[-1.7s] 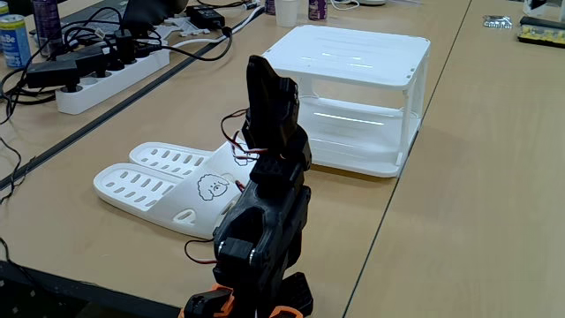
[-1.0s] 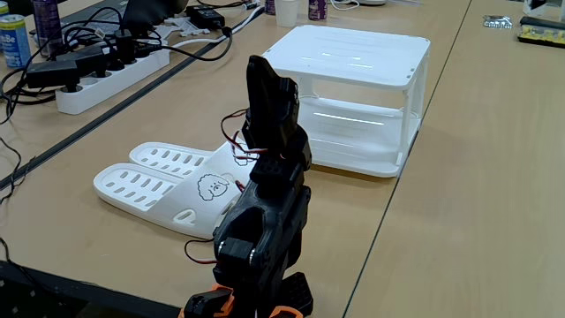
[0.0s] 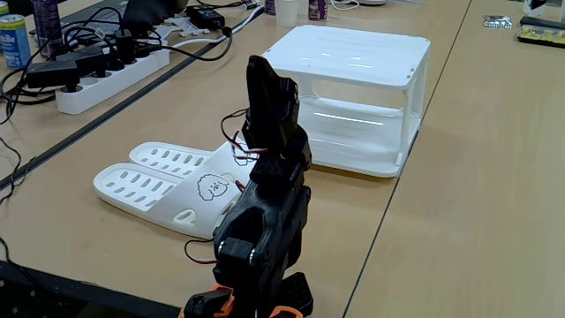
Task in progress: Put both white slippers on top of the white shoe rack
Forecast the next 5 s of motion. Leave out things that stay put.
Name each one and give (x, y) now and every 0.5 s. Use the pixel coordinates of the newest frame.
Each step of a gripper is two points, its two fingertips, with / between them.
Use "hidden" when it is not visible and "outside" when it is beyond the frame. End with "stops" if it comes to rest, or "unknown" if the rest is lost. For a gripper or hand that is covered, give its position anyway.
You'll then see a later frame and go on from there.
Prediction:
gripper: (257, 56)/(257, 55) (257, 56)/(257, 55) (257, 56)/(257, 55) (257, 56)/(257, 55) (257, 55)/(257, 54) (279, 10)/(279, 9) outside outside (405, 103)/(405, 104) (313, 145)/(312, 146) (295, 161)/(294, 162)

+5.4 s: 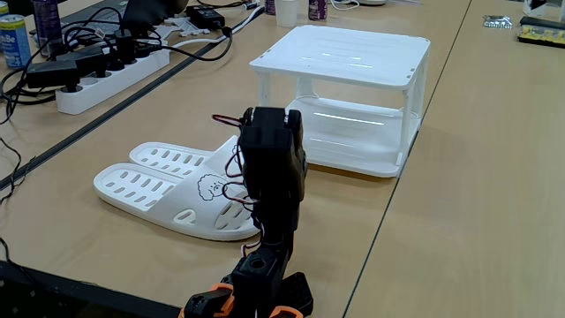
white slipper with dog print: (184, 201) (174, 201) (150, 203) (142, 204) (141, 204) (141, 204) (141, 203) (140, 201) (135, 199) (130, 198) (128, 184)
white slipper with dog print: (215, 168) (209, 167) (199, 169) stops
gripper: (294, 179)/(294, 180) (258, 190)/(258, 191) (216, 187)/(216, 188) (187, 168)/(187, 172) (180, 137)/(180, 147) (193, 185)/(196, 195) (164, 190)/(170, 208) (161, 164)/(166, 191) (160, 160)/(163, 187) (155, 174)/(158, 201) (154, 169)/(155, 187)

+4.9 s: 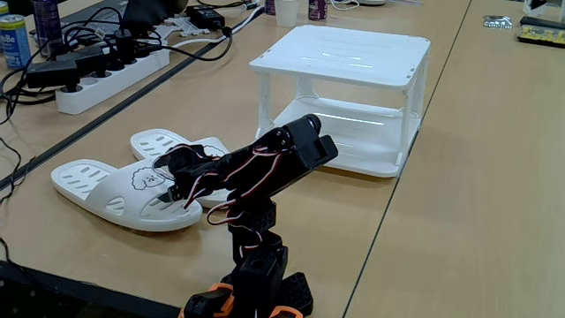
white slipper with dog print: (130, 195) (121, 140) (113, 85) (195, 40) (266, 5) (292, 14) (308, 20) (316, 23) (311, 22) (308, 26) (306, 32)
gripper: (154, 169)/(155, 188) (150, 158)/(150, 160) (149, 73)/(148, 76) (196, 6)/(196, 8) outside (306, 4)/(305, 6) (312, 11)/(312, 13) (331, 15)/(330, 17) (325, 15)/(324, 18) (318, 15)/(316, 21) (320, 15)/(318, 21)

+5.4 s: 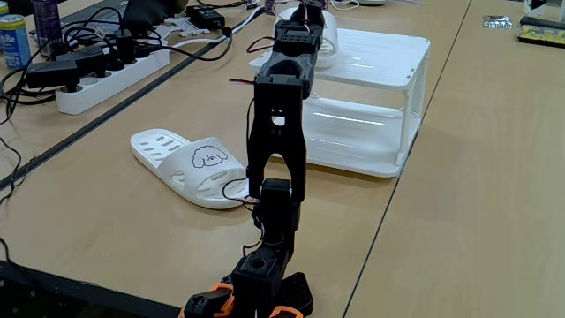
white slipper with dog print: (305, 36) (301, 39) (297, 40) stops
white slipper with dog print: (194, 170) (194, 170) (194, 170) (194, 170) (194, 170) (194, 170) (194, 170) (194, 170) (194, 168) (191, 160) (188, 152)
gripper: (312, 15)/(308, 29) (305, 21)/(301, 37) (283, 21)/(279, 37) (268, 21)/(264, 37) (283, 26)/(279, 42) (282, 23)/(278, 39) (349, 69)/(344, 85) (295, 149)/(290, 164) (235, 159)/(234, 175) (217, 157)/(217, 174) (210, 139)/(209, 157)

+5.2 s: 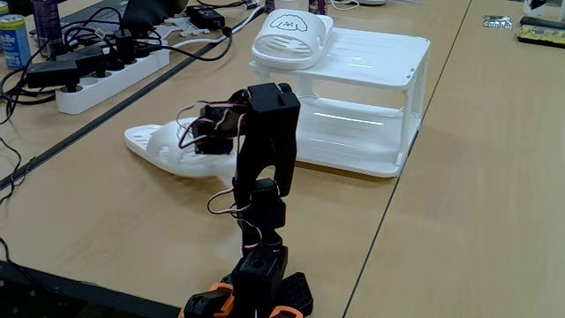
white slipper with dog print: (187, 148) (186, 87) (184, 26) (271, 1) (365, 5) (383, 19) (379, 28) (369, 36) (364, 42) stops
gripper: (200, 136)/(199, 143) (184, 87)/(184, 89) outside/(161, 0) outside outside (387, 5)/(386, 7) (370, 5)/(369, 7) (370, 15)/(368, 21) (370, 15)/(364, 32) (365, 27)/(359, 45) (407, 40)/(400, 55)

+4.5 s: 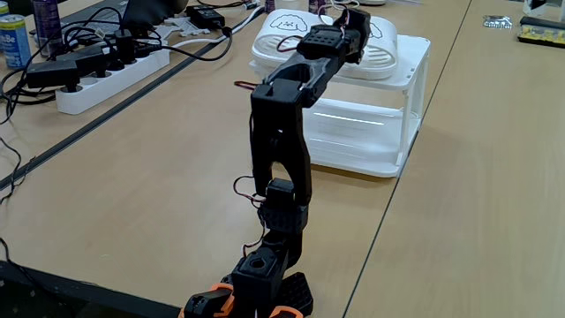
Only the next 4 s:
gripper: (365, 27)/(359, 45) (407, 40)/(400, 55) (393, 54)/(387, 69) (415, 55)/(408, 70) (397, 87)/(396, 88) (343, 40)/(343, 41) (299, 6)/(299, 6) (260, 52)/(261, 51) (258, 57)/(259, 56)

